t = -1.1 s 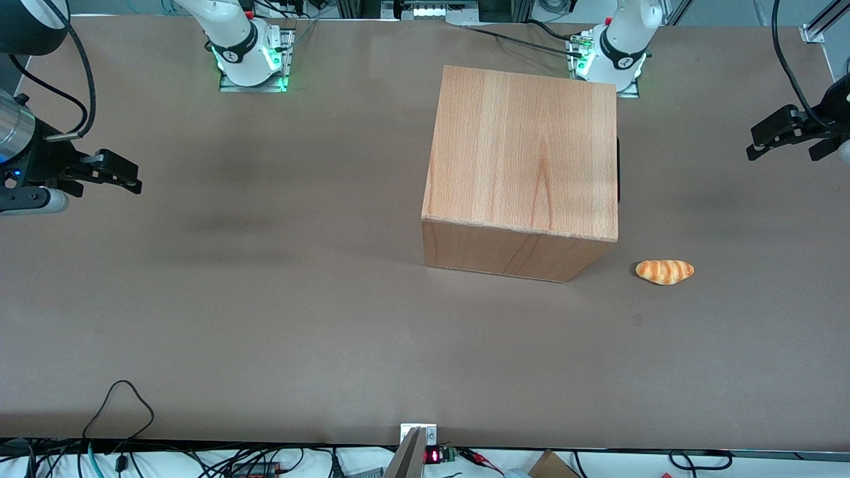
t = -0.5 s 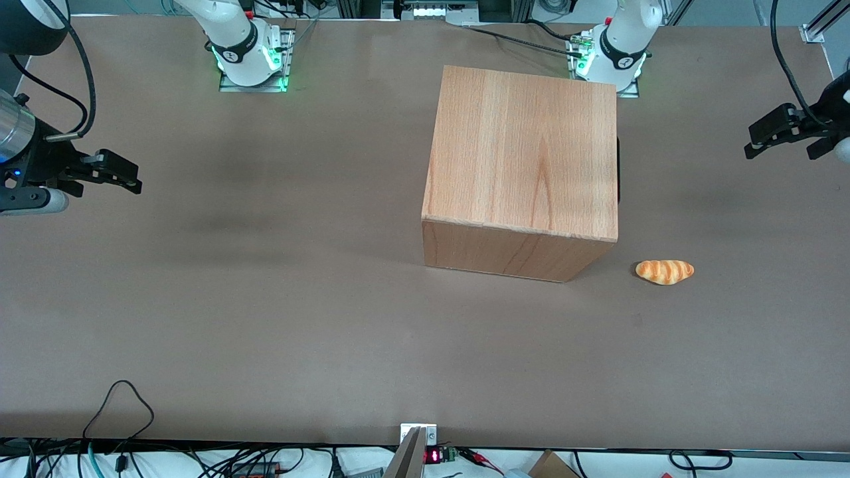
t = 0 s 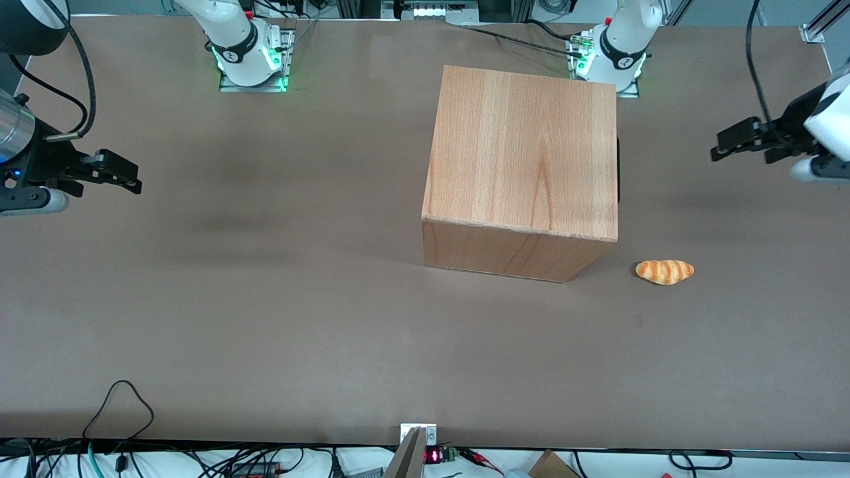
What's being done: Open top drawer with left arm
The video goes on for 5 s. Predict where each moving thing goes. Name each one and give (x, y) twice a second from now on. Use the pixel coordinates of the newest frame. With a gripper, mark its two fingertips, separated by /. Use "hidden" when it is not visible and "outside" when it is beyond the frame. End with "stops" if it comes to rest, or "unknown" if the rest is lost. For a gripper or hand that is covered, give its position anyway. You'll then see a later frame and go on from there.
wooden drawer with black handle: (535, 174) (535, 174) (535, 174) (535, 174) (535, 174) (535, 174) (535, 174) (536, 174) (541, 175) (555, 176) (574, 178)
right gripper: (713, 159)/(711, 151) (666, 173)/(666, 165) (629, 185)/(628, 178) (621, 183)/(620, 176) (615, 182)/(613, 175) (614, 182)/(613, 176) (615, 183)/(614, 178) (616, 183)/(614, 178) (619, 184)/(617, 179) (632, 186)/(631, 180) (652, 188)/(650, 182)

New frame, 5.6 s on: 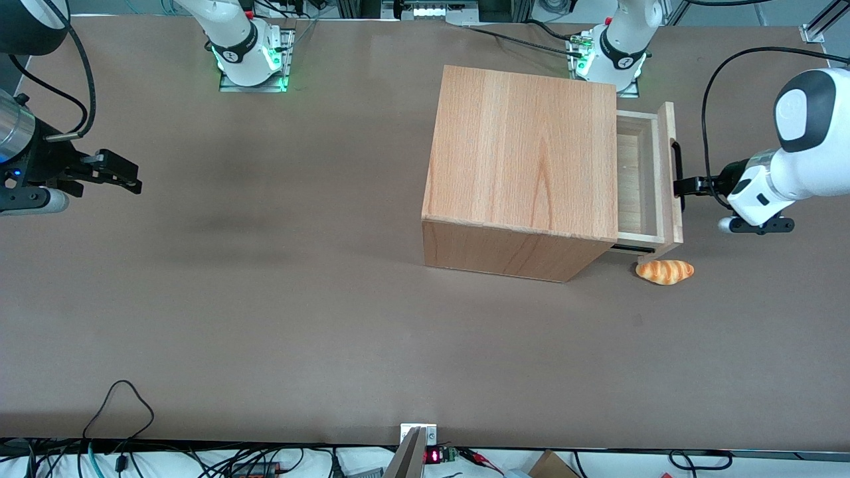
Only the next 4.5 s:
wooden drawer with black handle: (596, 179) (611, 181) (625, 182) (635, 183) stops
right gripper: (675, 191)/(673, 185) (690, 191)/(688, 185) (705, 191)/(704, 186) (724, 195)/(722, 189) (747, 199)/(745, 192) (761, 194)/(760, 186) (751, 186)/(749, 177) (735, 175)/(734, 166) (736, 164)/(734, 155) (738, 159)/(736, 150)

